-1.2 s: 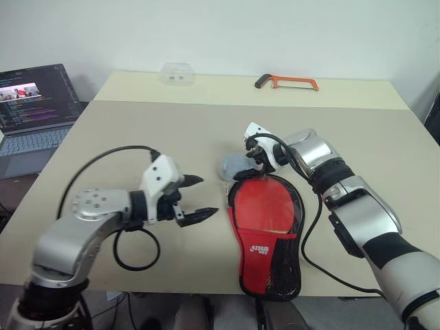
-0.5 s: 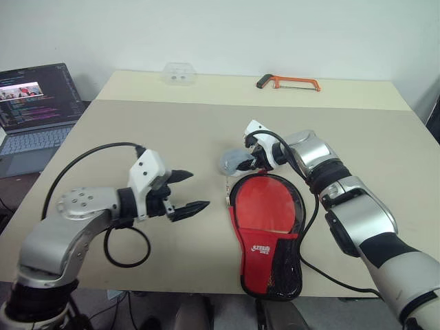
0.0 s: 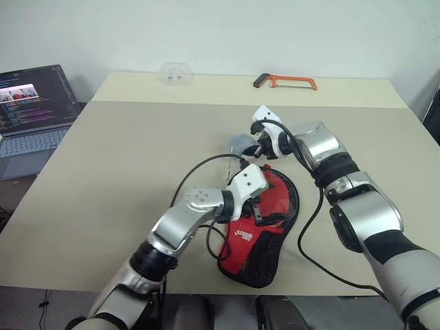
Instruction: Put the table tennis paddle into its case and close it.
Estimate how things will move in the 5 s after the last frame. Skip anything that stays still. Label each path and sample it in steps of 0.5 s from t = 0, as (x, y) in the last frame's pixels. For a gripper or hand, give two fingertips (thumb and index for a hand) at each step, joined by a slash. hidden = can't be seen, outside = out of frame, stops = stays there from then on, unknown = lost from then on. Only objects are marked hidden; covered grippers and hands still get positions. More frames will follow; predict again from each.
red and black paddle case: (259, 225) (258, 225) (258, 225) (259, 224) (260, 224) (263, 224) (268, 225) (271, 227) stops
blue-grey plush keychain: (243, 147) (244, 153) (247, 152) (255, 147) (281, 141) (312, 145) (341, 178) (345, 234) (326, 272) (321, 292) hidden
left gripper: (275, 187)/(287, 217) (268, 192)/(277, 207) (264, 202)/(269, 209) (265, 205)/(269, 211) (264, 205)/(268, 211) (266, 206)/(270, 211) (267, 207)/(271, 212) stops
right gripper: (245, 146)/(241, 154) (246, 152)/(243, 159) (248, 151)/(246, 158) (256, 146)/(255, 153) (280, 138)/(281, 146) (311, 142)/(312, 150) (342, 174)/(344, 182) (347, 229)/(351, 238) (330, 265)/(334, 274) (327, 303)/(332, 309) (323, 306)/(329, 310)
human hand on the left: outside outside outside outside (15, 145)/(23, 166) (33, 157)/(43, 184) outside outside outside outside outside

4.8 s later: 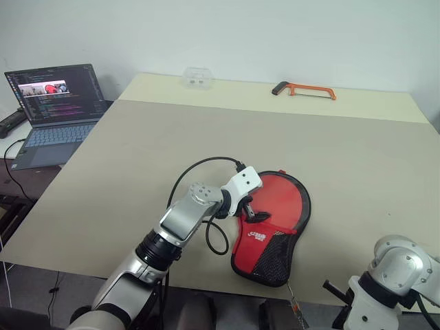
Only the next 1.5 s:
blue-grey plush keychain: hidden (311, 281) (312, 266) (313, 260)
left gripper: (267, 210)/(271, 215) (267, 209)/(271, 214) (246, 171)/(253, 196) (219, 148)/(226, 183)
right gripper: (329, 329)/(335, 329) (316, 270)/(321, 279) (331, 225)/(343, 253) (347, 192)/(357, 228)

